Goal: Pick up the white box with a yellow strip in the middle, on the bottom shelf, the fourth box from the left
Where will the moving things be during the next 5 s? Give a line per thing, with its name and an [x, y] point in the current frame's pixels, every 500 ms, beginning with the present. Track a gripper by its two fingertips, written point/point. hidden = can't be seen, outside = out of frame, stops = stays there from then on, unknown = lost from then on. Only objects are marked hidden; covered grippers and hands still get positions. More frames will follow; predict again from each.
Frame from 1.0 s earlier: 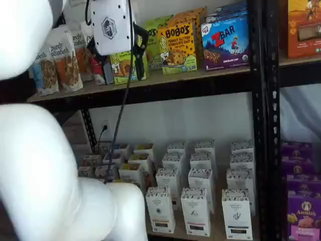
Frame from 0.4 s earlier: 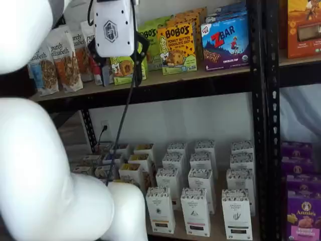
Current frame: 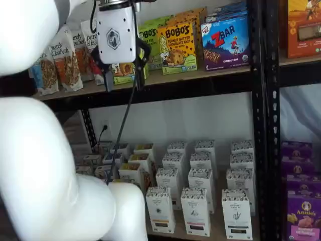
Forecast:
gripper: [111, 86]/[140, 85] [114, 102]/[141, 101] [119, 122]/[145, 120] [119, 136]/[143, 135] [119, 149]/[141, 149] [120, 156]/[142, 156] [122, 163]/[143, 163] [125, 170]/[145, 170] [128, 176]/[147, 176] [132, 177]/[151, 178] [135, 181]/[153, 182]

